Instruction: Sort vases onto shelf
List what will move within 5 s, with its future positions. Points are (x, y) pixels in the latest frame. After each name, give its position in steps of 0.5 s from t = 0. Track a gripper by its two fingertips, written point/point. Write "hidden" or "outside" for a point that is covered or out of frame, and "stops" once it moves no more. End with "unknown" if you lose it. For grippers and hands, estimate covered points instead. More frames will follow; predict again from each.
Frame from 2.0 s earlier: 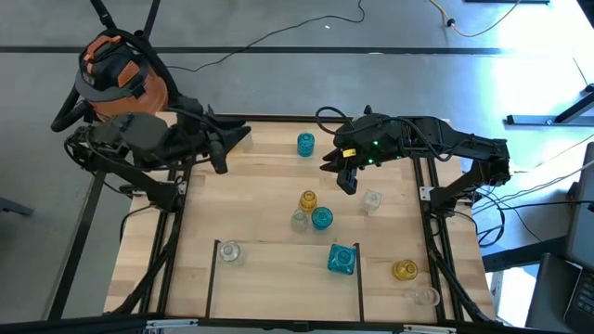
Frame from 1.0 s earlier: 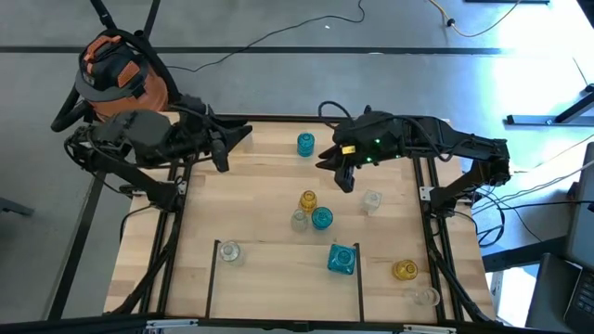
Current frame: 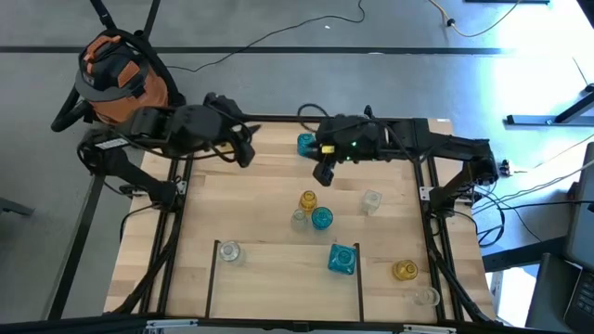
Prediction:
clear square glass vase: (371, 202) (371, 202) (371, 202) (371, 202) (371, 202) (371, 202) (370, 203) (364, 208) (352, 215) (344, 219) (344, 219)
robot's left gripper: (254, 117)/(260, 125) (219, 112)/(226, 120) (217, 138)/(222, 145) (207, 159)/(213, 163) (222, 154)/(227, 159) (225, 157)/(229, 162) stops
robot's right gripper: (305, 151)/(308, 146) (321, 132)/(324, 127) (360, 114)/(364, 111) (365, 180)/(368, 177) (365, 192)/(369, 188) (371, 194)/(381, 186) (371, 200)/(377, 193) (374, 200)/(376, 198) (353, 172)/(353, 172) (360, 180)/(361, 179) (386, 229)/(404, 219)

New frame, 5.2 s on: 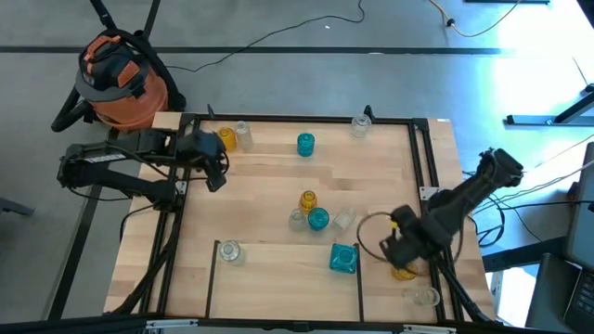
small amber vase: (405, 270) hidden hidden (405, 270) (404, 272) (400, 271) (401, 255) (365, 204) (327, 223) (306, 250) (308, 257)
robot's left gripper: (226, 160)/(229, 166) (230, 161)/(233, 167) (233, 169)/(236, 174) (233, 178)/(236, 184) stops
robot's right gripper: (397, 246)/(417, 237) (399, 271)/(414, 266) (403, 270)/(413, 266) (412, 277)/(421, 273) (410, 275)/(413, 274) (407, 268)/(409, 267) (406, 259)/(406, 259) (380, 200)/(380, 200) (319, 207)/(319, 207) (313, 240)/(313, 240) (313, 248)/(313, 248)

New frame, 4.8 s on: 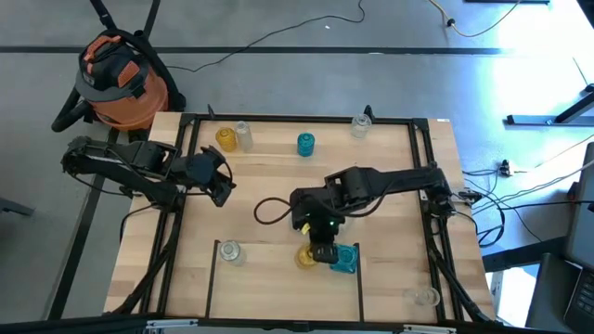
robot's left gripper: (232, 181)/(236, 186) (232, 182)/(236, 187) (232, 182)/(236, 187) (232, 182)/(236, 187) (236, 179)/(240, 185) (243, 154)/(245, 160) (239, 135)/(241, 140) (248, 120)/(251, 124) (238, 110)/(241, 112) (243, 116)/(246, 118) (233, 122)/(236, 125)
robot's right gripper: (313, 249)/(313, 249) (313, 247)/(313, 247) (315, 254)/(315, 250) (306, 252)/(306, 245) (264, 187)/(266, 180) (266, 150)/(268, 143) (277, 154)/(277, 147) (274, 158)/(273, 152) (283, 136)/(283, 132) (273, 149)/(273, 145) (279, 113)/(282, 107)

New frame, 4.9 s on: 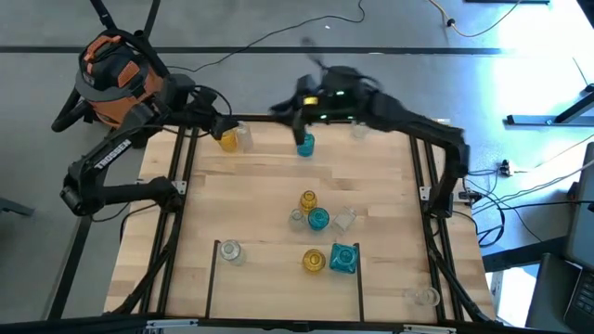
tall amber vase: (226, 139) (226, 139) (226, 139) (225, 140) (222, 144) (213, 155) (224, 155) (245, 199) (267, 242) (270, 253) (270, 257)
robot's left gripper: (236, 121)/(239, 124) (225, 136)/(229, 138) (214, 135)/(221, 136) (217, 132)/(224, 133) (219, 141)/(223, 141) (205, 153)/(207, 154) (215, 140)/(216, 141) (246, 206)/(246, 209) (267, 240)/(267, 243) (272, 249)/(271, 255) (274, 249)/(272, 256)
robot's right gripper: (268, 117)/(270, 111) (316, 124)/(319, 120) (338, 123)/(339, 120) (336, 134)/(336, 130) (335, 137)/(335, 132) (333, 140)/(334, 136) (331, 139)/(332, 135) (332, 147)/(333, 143) (336, 164)/(336, 158) (350, 171)/(350, 165) (354, 170)/(354, 164)

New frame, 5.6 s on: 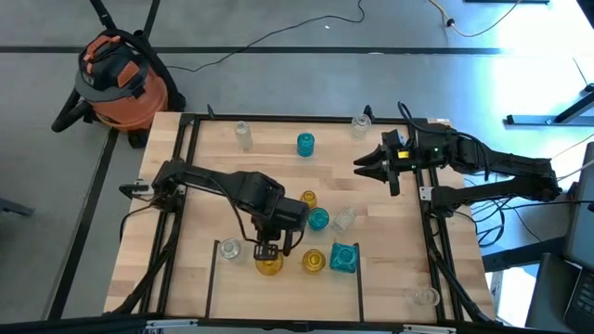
tall amber vase: (269, 262) (269, 265) (270, 272) (277, 277) (286, 281) (295, 286) (299, 287) (303, 289) (306, 290) stops
robot's left gripper: (274, 235)/(274, 237) (265, 249)/(265, 249) (257, 262)/(257, 262) (262, 271)/(262, 271) (271, 279)/(271, 279) (280, 281)/(280, 281) (283, 283)/(283, 283) (287, 284)/(287, 284) (291, 285)/(291, 285) (294, 283)/(294, 283) (300, 245)/(300, 245)

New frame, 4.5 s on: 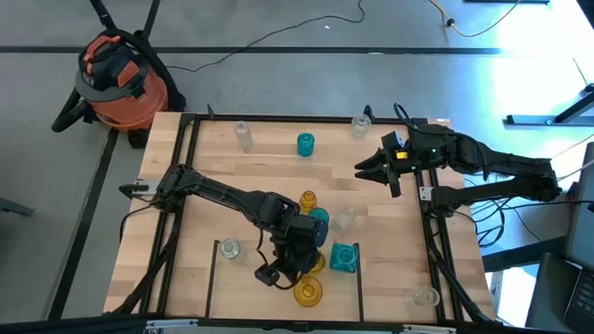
robot's left gripper: (294, 283)/(294, 283) (300, 245)/(300, 245) (314, 238)/(314, 238) (319, 243)/(319, 243) (322, 256)/(322, 256) (325, 254)/(325, 254) (322, 257)/(322, 257) (320, 254)/(320, 254) (308, 242)/(308, 242) (305, 251)/(305, 251) (306, 258)/(306, 258)

